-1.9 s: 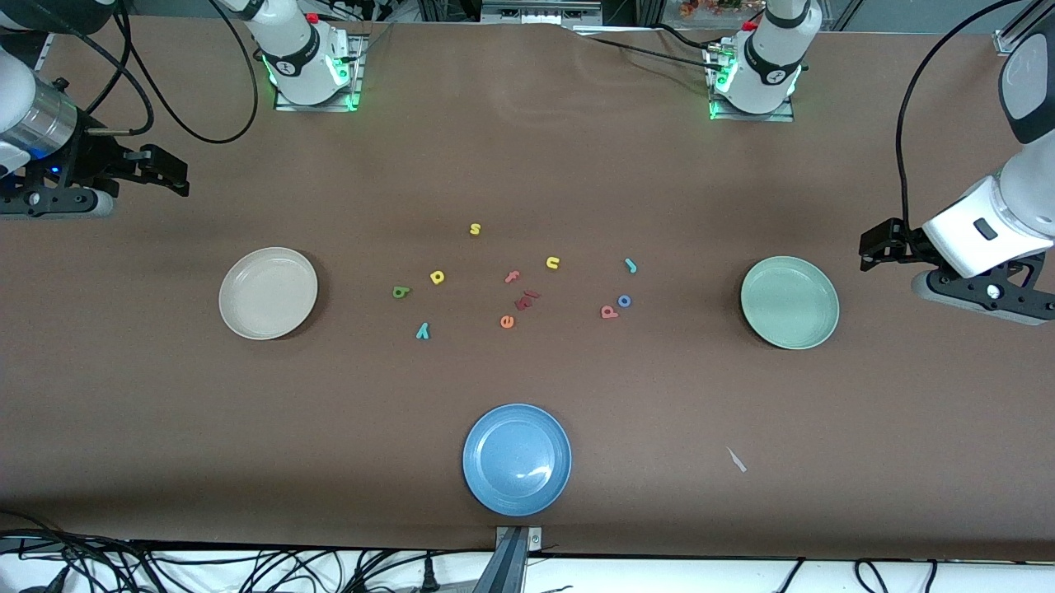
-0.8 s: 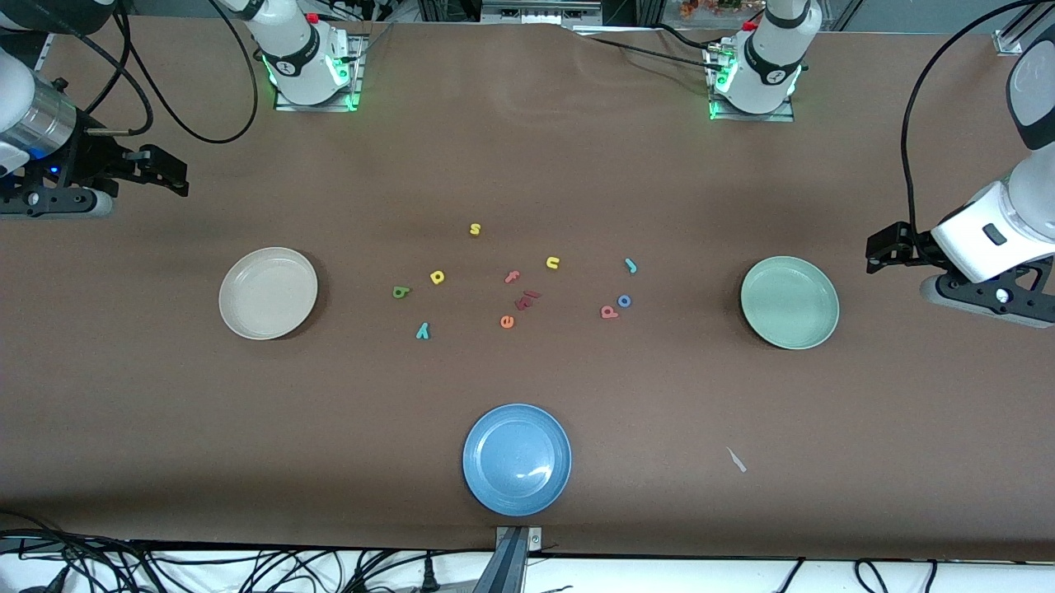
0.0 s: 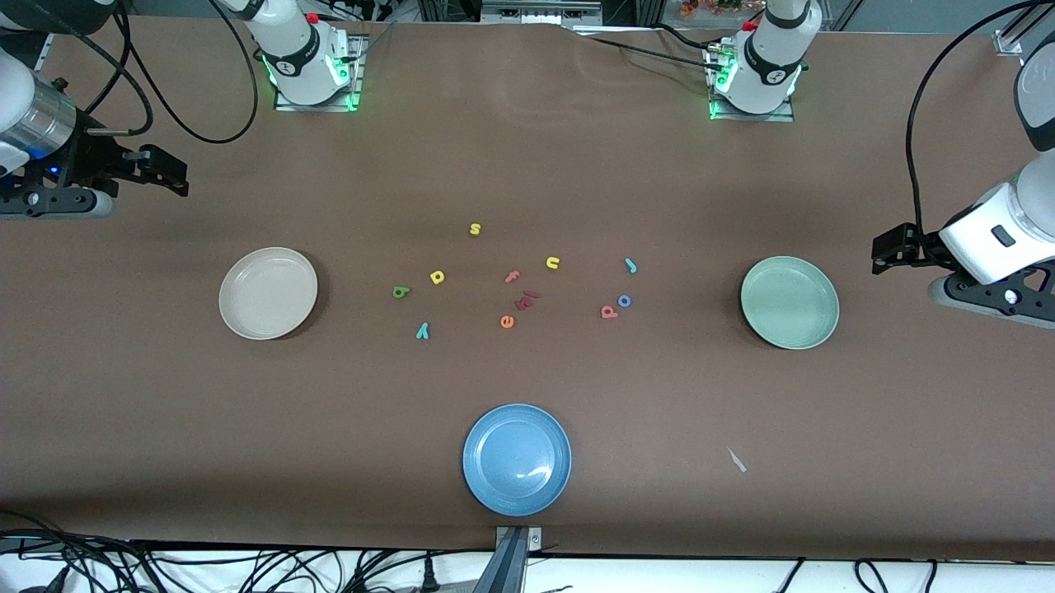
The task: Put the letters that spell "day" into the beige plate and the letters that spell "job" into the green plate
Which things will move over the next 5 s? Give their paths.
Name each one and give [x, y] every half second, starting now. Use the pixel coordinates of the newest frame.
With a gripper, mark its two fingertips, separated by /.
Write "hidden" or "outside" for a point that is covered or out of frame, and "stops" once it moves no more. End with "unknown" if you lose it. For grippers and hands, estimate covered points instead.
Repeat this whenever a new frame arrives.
robot's left gripper: [877, 268]/[945, 283] [878, 268]/[946, 283] [884, 268]/[952, 282] [887, 268]/[955, 282] [896, 269]/[964, 282] [910, 270]/[979, 281] [904, 270]/[973, 282] [901, 270]/[969, 282] [898, 270]/[966, 282] [896, 269]/[964, 282] [889, 269]/[957, 283]

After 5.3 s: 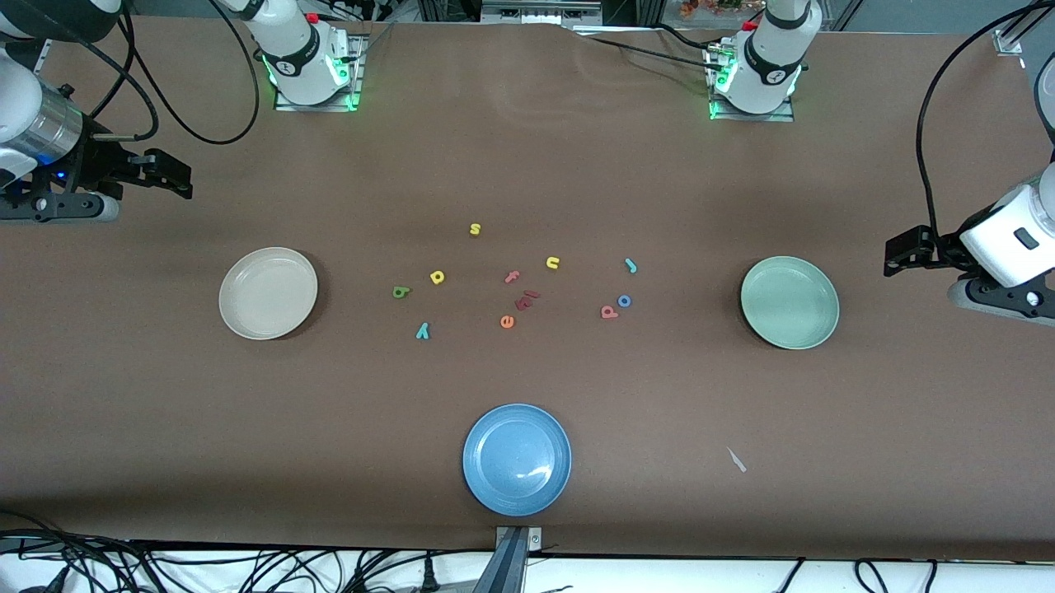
robot's left gripper: [888, 270]/[956, 283] [882, 269]/[949, 283] [881, 269]/[948, 284] [844, 271]/[909, 278] [725, 276]/[777, 263] [652, 283]/[692, 259] [634, 270]/[659, 253] [626, 269]/[644, 256] [623, 272]/[638, 261] [625, 269]/[629, 266] [635, 267]/[640, 264]
robot's right gripper: [125, 195]/[188, 194] [128, 195]/[191, 194] [133, 196]/[195, 195] [152, 199]/[214, 195] [202, 203]/[262, 194] [297, 236]/[352, 237] [357, 284]/[406, 290] [383, 309]/[426, 321] [390, 313]/[430, 325] [403, 321]/[443, 331] [404, 323]/[442, 330]

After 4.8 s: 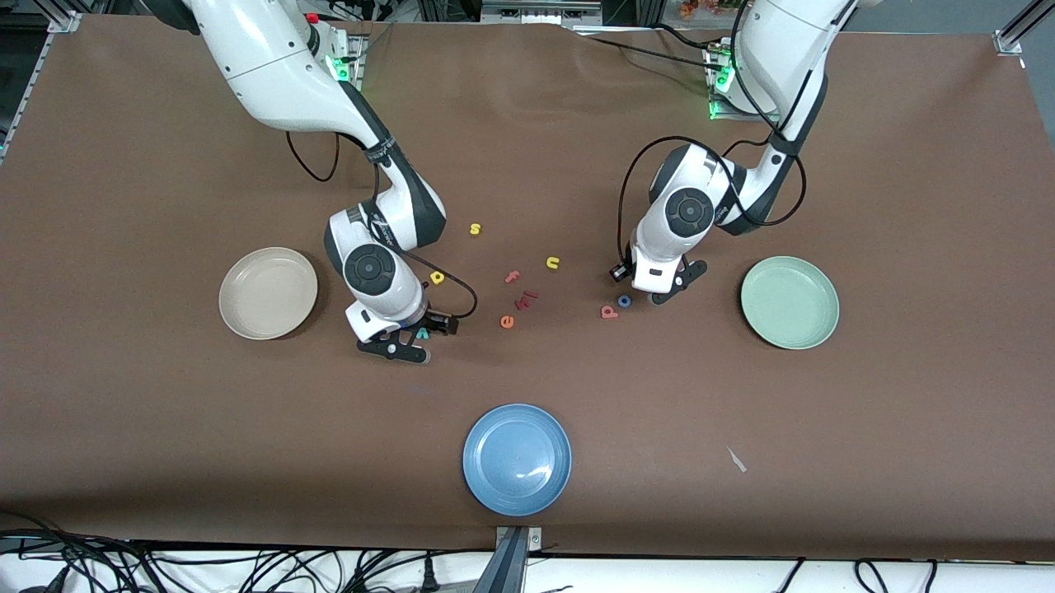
teal letter y: [424, 331] [424, 331] [424, 331] [424, 331] [424, 331] [382, 327] [331, 307] hidden hidden hidden hidden
robot's left gripper: [624, 270]/[629, 267] [688, 272]/[694, 269] [769, 289]/[775, 288] [769, 289]/[777, 288] [739, 307]/[775, 293] [665, 319]/[688, 287] [625, 306]/[639, 274] [625, 305]/[633, 285] [623, 309]/[630, 289] stops
robot's right gripper: [404, 322]/[444, 331] [406, 325]/[437, 331] [412, 327]/[430, 331] [417, 329]/[425, 330] [422, 327]/[429, 328] [382, 323]/[389, 324] [328, 300]/[335, 299] [287, 292]/[294, 291] [289, 292]/[313, 288] [334, 284]/[377, 284] [373, 289]/[414, 294]

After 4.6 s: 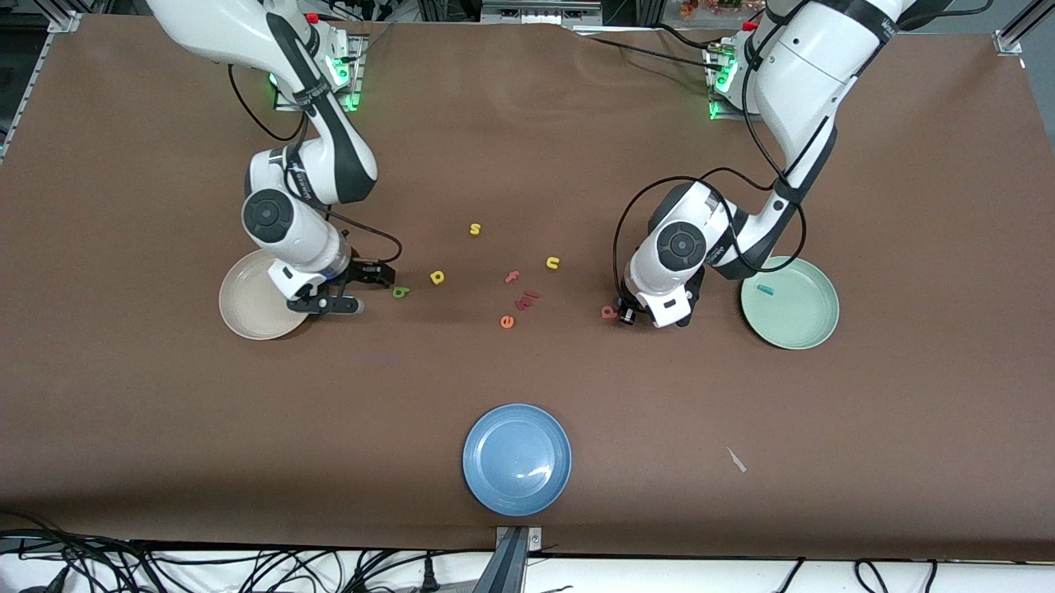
green letter: [401, 292] [401, 292] [401, 292] [401, 292] [401, 292] [401, 292] hidden hidden hidden [280, 306] hidden
blue letter o: [623, 301] hidden hidden hidden hidden hidden hidden hidden [791, 292] stops
robot's left gripper: [621, 311]/[627, 290] [621, 309]/[626, 295] [622, 308]/[626, 297] [641, 329]/[647, 319] [750, 322]/[761, 315] [801, 292]/[812, 289] [777, 297]/[807, 288] [687, 306]/[721, 278] [625, 337]/[643, 301] [605, 329]/[616, 302] [605, 327]/[613, 307]
robot's right gripper: [344, 283]/[386, 285] [382, 290]/[421, 295] [384, 291]/[423, 296] [387, 291]/[420, 296] [391, 293]/[412, 296] [394, 293]/[409, 295] [389, 291]/[404, 293] [315, 298]/[332, 298] [268, 302]/[285, 299] [259, 299]/[295, 290] [318, 293]/[362, 282]

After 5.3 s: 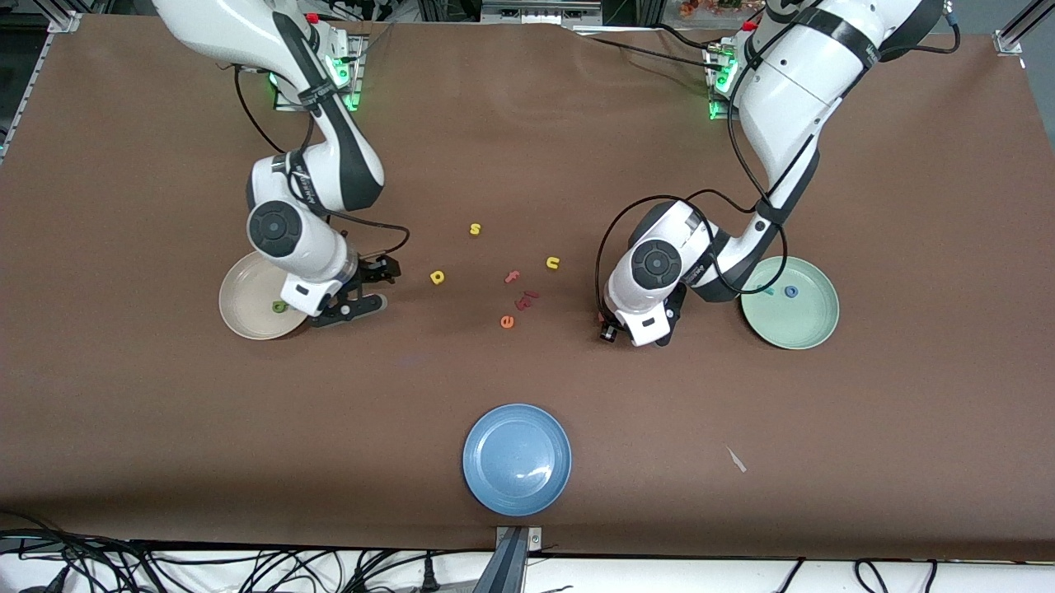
yellow letter: [437, 277] [437, 277] [437, 277] [437, 277] [437, 277] [437, 277] hidden hidden hidden [286, 316] [287, 318]
pink letter b: [607, 315] [618, 325] [702, 305] [785, 286] [787, 280] stops
robot's left gripper: [606, 323]/[610, 312] [618, 334]/[622, 324] [720, 321]/[729, 313] [794, 290]/[805, 285] [779, 279]/[790, 275] [793, 305]/[832, 291] [850, 311]/[902, 293] [858, 302]/[916, 297] [850, 307]/[910, 302] [858, 304]/[920, 305] [861, 300]/[922, 306]
robot's right gripper: [348, 293]/[390, 280] [395, 288]/[436, 274] [405, 288]/[445, 273] [417, 285]/[449, 273] [423, 285]/[442, 278] [427, 284]/[439, 279] [423, 289]/[436, 286] [351, 297]/[365, 296] [289, 298]/[303, 299] [257, 300]/[295, 299] [260, 293]/[309, 291]

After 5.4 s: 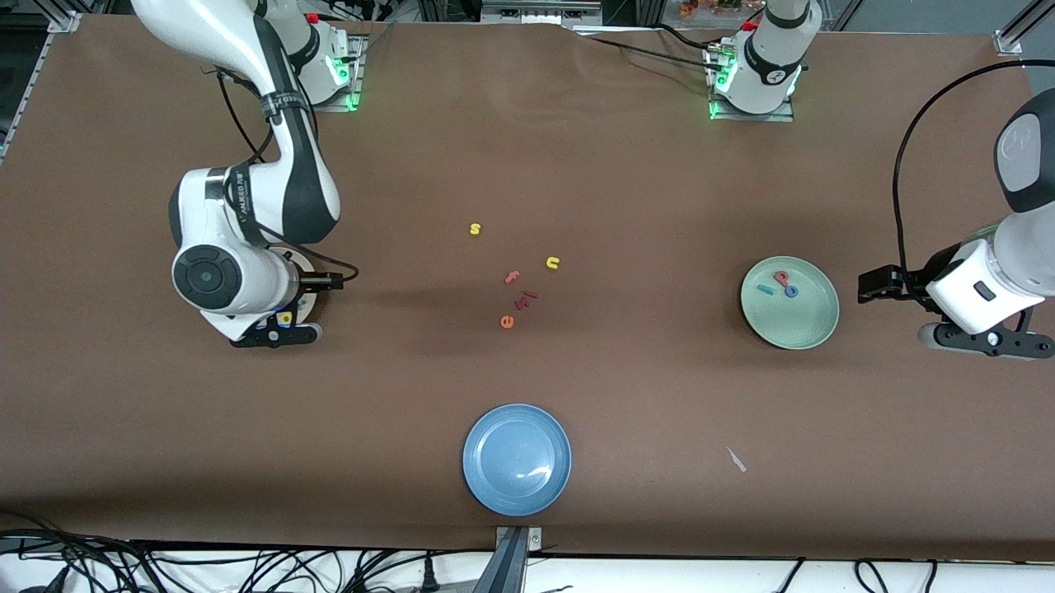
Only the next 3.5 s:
robot's right gripper: [279, 285]/[330, 283] [261, 256]/[316, 248] [171, 217]/[231, 215] [102, 191]/[163, 196] [100, 193]/[160, 198] [100, 203]/[162, 206] stops

